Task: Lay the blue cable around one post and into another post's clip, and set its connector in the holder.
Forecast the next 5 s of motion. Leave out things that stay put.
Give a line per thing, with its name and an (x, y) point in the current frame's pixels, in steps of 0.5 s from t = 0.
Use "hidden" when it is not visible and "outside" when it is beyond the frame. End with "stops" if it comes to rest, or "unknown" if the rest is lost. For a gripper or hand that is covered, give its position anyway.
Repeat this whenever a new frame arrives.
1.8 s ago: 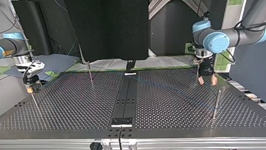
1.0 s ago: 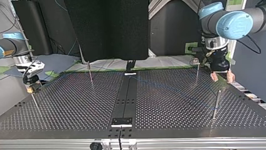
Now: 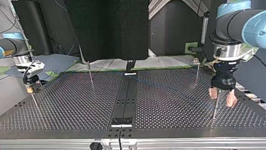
robot's left gripper: (222, 94) (216, 103) (228, 123) (232, 125) (227, 112) (226, 107) (226, 101) (226, 96) (228, 95) stops

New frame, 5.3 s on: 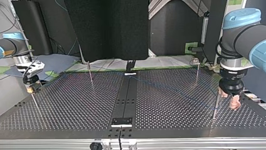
robot's left gripper: (229, 96) (217, 95) (184, 84) (166, 70) (151, 52) (151, 42) (155, 35) (160, 29) (160, 34) (160, 41) (161, 45)

